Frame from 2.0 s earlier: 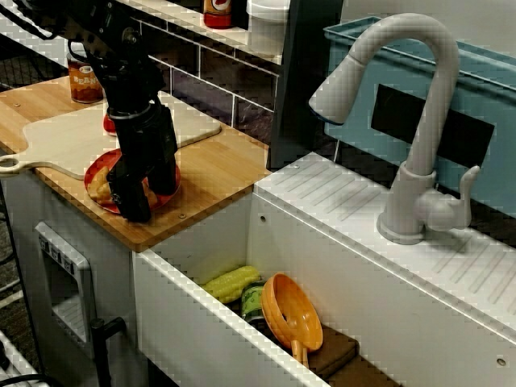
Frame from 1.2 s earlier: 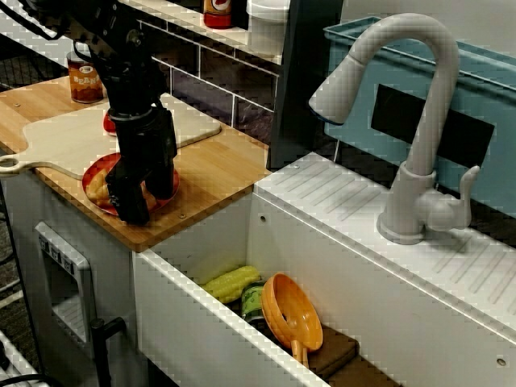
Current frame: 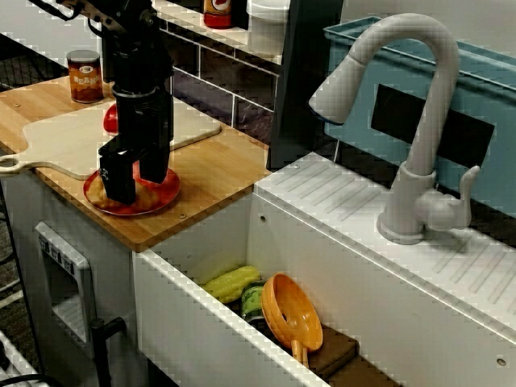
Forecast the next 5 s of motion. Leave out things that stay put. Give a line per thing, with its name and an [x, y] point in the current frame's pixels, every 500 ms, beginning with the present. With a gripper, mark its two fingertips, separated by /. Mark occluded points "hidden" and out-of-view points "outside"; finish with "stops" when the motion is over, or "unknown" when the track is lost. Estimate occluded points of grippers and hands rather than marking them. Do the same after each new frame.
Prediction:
black robot gripper: [123, 200]/[153, 179] [120, 200]/[150, 180] [117, 197]/[146, 177] [116, 195]/[143, 175] [115, 193]/[143, 173] [119, 200]/[143, 179] [117, 198]/[138, 176] [117, 193]/[135, 172] [120, 191]/[138, 171] [125, 195]/[145, 174] [128, 197]/[148, 174]

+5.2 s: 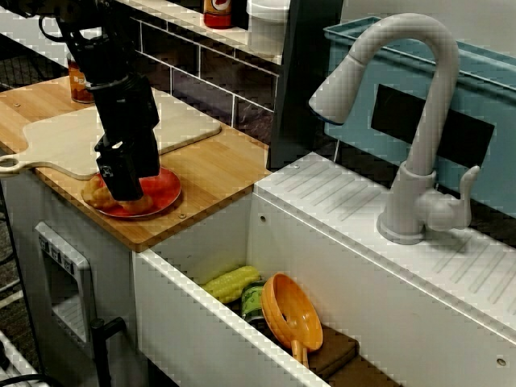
golden toy chicken wing: [116, 197] [116, 197] [116, 197] [117, 195] [113, 196] [113, 182] [109, 164] [98, 150] [80, 139] [66, 129] [58, 120]
black robot gripper: [129, 198]/[148, 174] [130, 202]/[149, 179] [131, 207]/[149, 183] [133, 213]/[151, 189] [133, 213]/[150, 192] [135, 198]/[151, 181] [130, 180]/[147, 165] [119, 166]/[136, 151] [102, 154]/[119, 139] [87, 143]/[105, 127] [77, 134]/[96, 118]

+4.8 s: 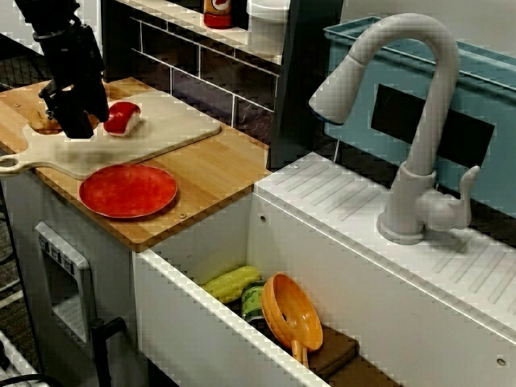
golden toy chicken wing: [61, 122] [55, 117] [54, 115] [52, 115] [54, 124] [57, 132] stops
black robot gripper: [81, 135]/[99, 119] [73, 132]/[93, 117] [70, 130]/[92, 115] [67, 131]/[89, 115] [69, 137]/[90, 119] [71, 141]/[93, 121] [73, 134]/[96, 115] [83, 133]/[110, 115] [96, 128]/[129, 113] [102, 117]/[143, 107] [98, 128]/[135, 115]

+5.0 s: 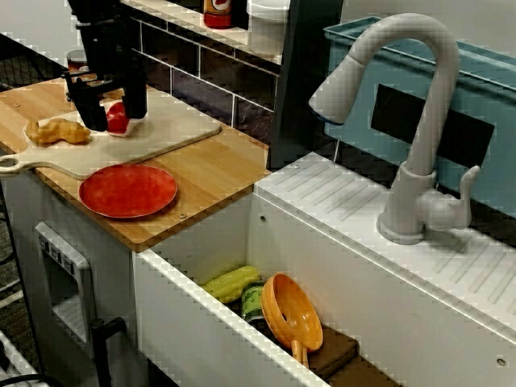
black robot gripper: [98, 128]/[135, 115] [92, 125]/[113, 109] [108, 135]/[114, 117] [130, 143]/[116, 126] [131, 131]/[107, 125] [127, 120]/[98, 116] [128, 112]/[97, 108] [130, 109]/[98, 104] [131, 107]/[99, 101] stops

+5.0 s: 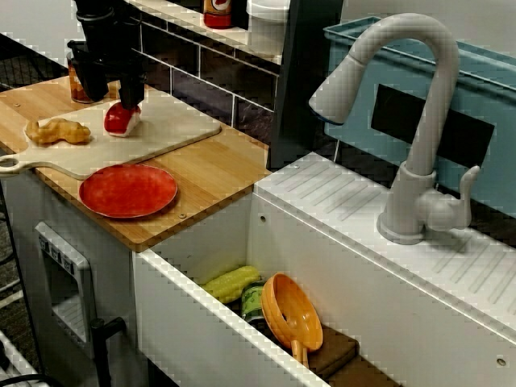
red and white toy sushi: [122, 119] [122, 119] [122, 118] [122, 116] [123, 113] [123, 110] [121, 101] [119, 105] [117, 119] [114, 132] [115, 146]
black robot gripper: [131, 105]/[98, 98] [136, 119]/[102, 110] [137, 127]/[104, 118] [133, 126]/[103, 118] [128, 124]/[102, 118] [124, 122]/[100, 117] [120, 117]/[96, 110] [115, 124]/[92, 116] [111, 139]/[89, 129] [107, 154]/[86, 143] [107, 170]/[86, 157]

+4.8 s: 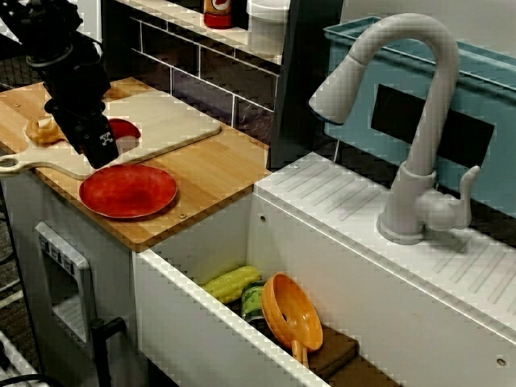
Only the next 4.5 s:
red and white toy sushi: [113, 139] [118, 156] [124, 173] [124, 182] [121, 185] stops
black robot gripper: [104, 163]/[84, 151] [111, 180]/[90, 167] [117, 198]/[97, 183] [125, 207]/[99, 185] [129, 210]/[98, 181] [127, 202]/[97, 178] [121, 181]/[93, 163] [115, 158]/[87, 143] [110, 147]/[90, 130] [107, 141]/[93, 122]

